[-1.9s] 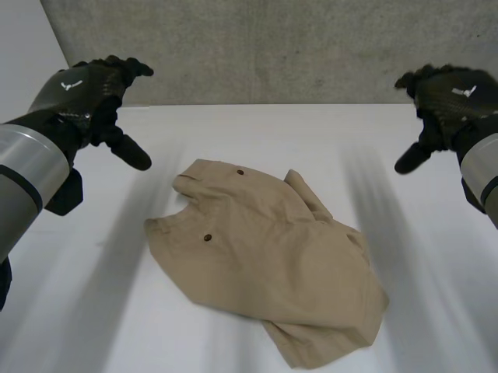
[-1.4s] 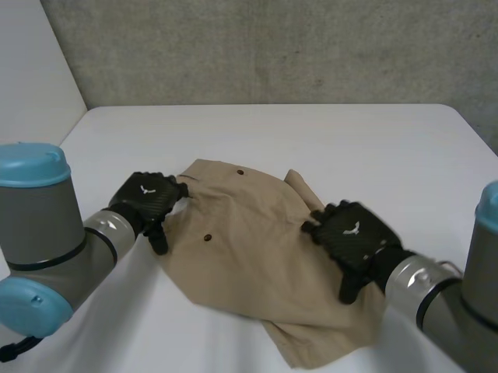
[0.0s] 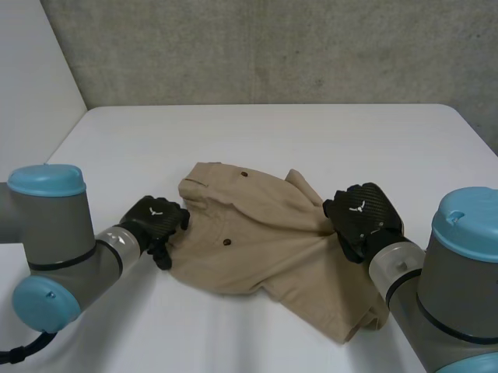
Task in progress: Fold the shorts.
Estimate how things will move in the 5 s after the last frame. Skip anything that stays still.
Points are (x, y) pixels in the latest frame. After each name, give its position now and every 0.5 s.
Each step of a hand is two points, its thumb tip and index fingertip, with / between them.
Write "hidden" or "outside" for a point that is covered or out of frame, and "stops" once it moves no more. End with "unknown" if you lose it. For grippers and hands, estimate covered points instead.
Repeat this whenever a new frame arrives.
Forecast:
khaki shorts: (278, 247) (287, 244) (271, 246) (254, 249) (237, 251) (233, 245) (230, 241) (228, 239) (227, 235) (221, 228) (215, 222)
left robot hand: (166, 267)/(184, 227) (176, 253)/(189, 231) (195, 248)/(212, 209) (213, 243)/(236, 187) (232, 238)/(259, 166) (168, 271)/(186, 226) (143, 286)/(157, 250) (145, 290)/(158, 250) (153, 246)/(163, 224) (154, 214)/(165, 192) (155, 181)/(167, 161)
right robot hand: (350, 258)/(328, 214) (354, 223)/(339, 163) (356, 243)/(332, 181) (358, 263)/(324, 199) (360, 283)/(317, 217) (352, 272)/(326, 235) (350, 257)/(333, 232) (351, 240)/(337, 215) (344, 235)/(327, 208) (342, 211)/(324, 183) (339, 186)/(322, 159)

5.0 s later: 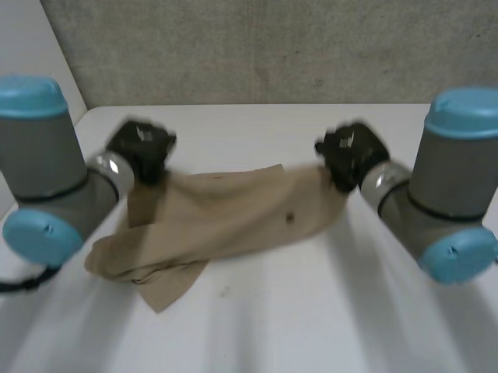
khaki shorts: (215, 222) (228, 227) (241, 231) (251, 243) (256, 253) (254, 254) stops
left robot hand: (155, 181)/(167, 161) (151, 243)/(167, 220) (148, 304)/(168, 279) (150, 293)/(168, 263) (160, 227)/(171, 199) (160, 216)/(169, 197) (159, 196)/(177, 159) (178, 182)/(193, 149) (200, 172)/(209, 149) (184, 176)/(197, 152) (176, 243)/(202, 185)
right robot hand: (339, 186)/(322, 159) (354, 225)/(332, 196) (369, 264)/(341, 233) (390, 298)/(357, 266) (404, 315)/(367, 282) (401, 312)/(366, 279) (400, 310)/(366, 276) (400, 311)/(366, 277) (400, 312)/(366, 279) (400, 308)/(368, 273) (394, 289)/(366, 251)

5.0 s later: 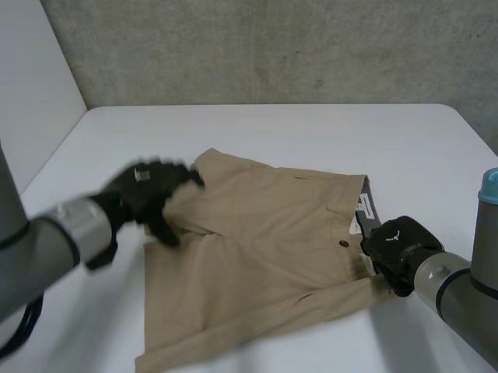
khaki shorts: (252, 253) (258, 237) (264, 220) (266, 211) (266, 203) (273, 200) (284, 204) (275, 218) (270, 225) (271, 224) (270, 220)
left robot hand: (176, 243)/(202, 185) (173, 227)/(195, 183) (171, 210)/(187, 181) (170, 215)/(185, 177) (170, 225)/(185, 174) (169, 231)/(183, 170) (173, 213)/(186, 148) (193, 169)/(205, 95) (210, 208)/(220, 143) (216, 220)/(226, 181) (223, 203)/(234, 180)
right robot hand: (394, 289)/(366, 251) (394, 252)/(371, 215) (394, 215)/(376, 178) (385, 219)/(370, 180) (374, 234)/(361, 192) (383, 232)/(374, 197) (353, 216)/(339, 191) (277, 216)/(238, 167) (301, 217)/(272, 158) (311, 227)/(284, 168) (314, 230)/(286, 173)

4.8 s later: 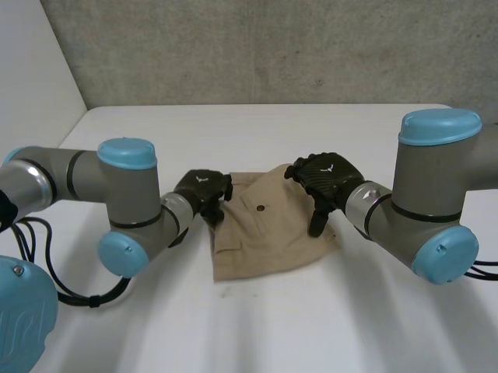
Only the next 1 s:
left robot hand: (219, 220)/(228, 198) (230, 179)/(244, 154) (208, 198)/(230, 133)
right robot hand: (314, 234)/(286, 176) (315, 224)/(286, 169) (314, 214)/(286, 157)

